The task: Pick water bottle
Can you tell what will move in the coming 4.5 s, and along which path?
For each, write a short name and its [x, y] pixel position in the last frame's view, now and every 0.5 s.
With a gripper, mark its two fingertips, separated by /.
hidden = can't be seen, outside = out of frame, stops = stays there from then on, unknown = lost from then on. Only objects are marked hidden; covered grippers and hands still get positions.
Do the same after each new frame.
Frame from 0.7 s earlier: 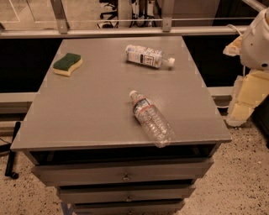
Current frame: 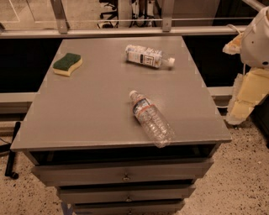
clear water bottle with red-striped label: [152, 120] [152, 120] [152, 120] [152, 120] [149, 125] [147, 125] [147, 126] [153, 106] [155, 85] [155, 69]
robot gripper: [232, 121]/[225, 50] [194, 116]/[197, 52] [160, 122]/[170, 66] [127, 134]/[143, 85] [114, 141]/[128, 100] [124, 135]/[135, 109] [129, 132]/[138, 113] [135, 112]/[143, 94] [137, 90]/[144, 72] [137, 74]/[142, 58]

